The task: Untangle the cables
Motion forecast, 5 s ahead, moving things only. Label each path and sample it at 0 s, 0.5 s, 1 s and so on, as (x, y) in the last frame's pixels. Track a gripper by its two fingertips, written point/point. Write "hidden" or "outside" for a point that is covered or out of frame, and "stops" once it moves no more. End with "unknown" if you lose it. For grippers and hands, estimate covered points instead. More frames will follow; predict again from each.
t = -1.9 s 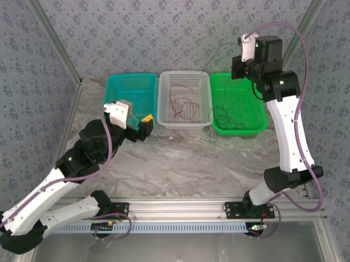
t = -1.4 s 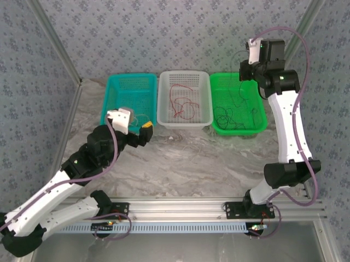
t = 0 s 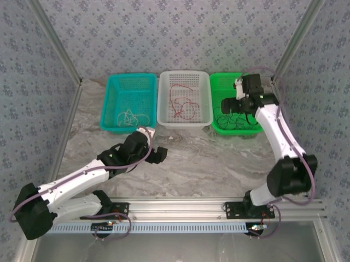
white cable: (190, 148) (190, 148) (190, 148) (190, 148) (190, 148) (187, 148) (183, 147) (179, 146) (194, 149) (193, 152) (190, 151)
robot's left gripper: (147, 143)/(164, 149) (150, 143)/(167, 148) (149, 143)/(166, 148) (147, 143)/(165, 148) (146, 143)/(164, 148) (151, 142)/(169, 147) (160, 138)/(175, 143) (166, 137)/(172, 139) (154, 138)/(157, 139) (152, 136)/(157, 137) (159, 140)/(172, 140)
robot's right gripper: (225, 107)/(243, 106) (202, 139)/(219, 134) (197, 148)/(212, 145) (194, 149)/(206, 147) (194, 144)/(194, 144) (191, 139)/(191, 138) (185, 142)/(186, 142) (185, 143)/(185, 142) (201, 144)/(201, 144) (199, 148)/(199, 148) (197, 145)/(197, 145)

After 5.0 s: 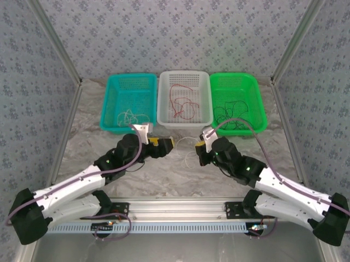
white cable: (190, 151) (189, 147) (184, 146) (179, 148) (172, 147) (166, 138) (162, 132) (149, 121) (146, 117) (147, 115) (140, 110)
robot's left gripper: (160, 140)/(172, 140) (172, 143)/(180, 137) (174, 141)/(179, 133) (168, 136)/(172, 129) (172, 134)/(174, 131) (167, 123)/(167, 123) (167, 116)/(167, 116) (159, 101)/(159, 101) (156, 101)/(156, 101) (160, 100)/(160, 100) (147, 95)/(147, 95)
robot's right gripper: (197, 145)/(197, 145) (192, 141)/(192, 140) (185, 138)/(186, 137) (179, 144)/(180, 143) (177, 150)/(177, 149) (174, 154)/(187, 145) (167, 154)/(184, 141) (158, 155)/(171, 143) (146, 147)/(163, 132) (136, 122)/(155, 111) (142, 116)/(151, 110)

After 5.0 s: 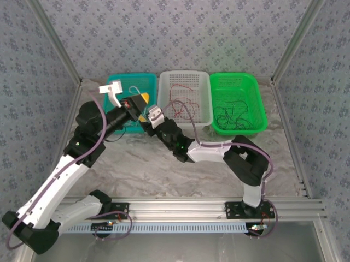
white cable: (140, 110) (133, 104) (113, 93) (117, 93) (123, 104) (128, 113) (132, 115) stops
robot's left gripper: (147, 95)/(147, 95) (129, 78)/(129, 78) (107, 55)/(107, 55) (108, 49)/(108, 49) (122, 69)/(122, 69) (127, 87)/(129, 85) (127, 102)/(141, 94) (124, 103)/(142, 100) (115, 103)/(135, 102) (112, 119)/(133, 121) (100, 122)/(120, 121)
robot's right gripper: (142, 115)/(151, 110) (146, 128)/(153, 123) (143, 137)/(159, 127) (143, 132)/(159, 122) (161, 144)/(178, 133) (182, 144)/(201, 136) (206, 142)/(227, 138) (218, 143)/(240, 140) (227, 134)/(250, 132) (242, 132)/(262, 135) (235, 128)/(254, 130)

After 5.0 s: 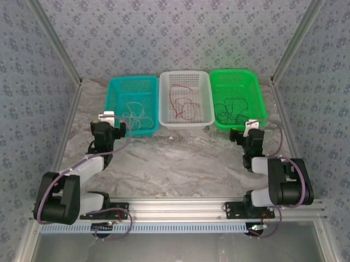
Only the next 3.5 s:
robot's left gripper: (100, 122)/(120, 121) (101, 117)/(119, 116) (100, 119)/(118, 118) (100, 119)/(118, 118) (98, 120)/(117, 118) (83, 119)/(104, 114) (73, 138)/(89, 128) (86, 130)/(103, 124)

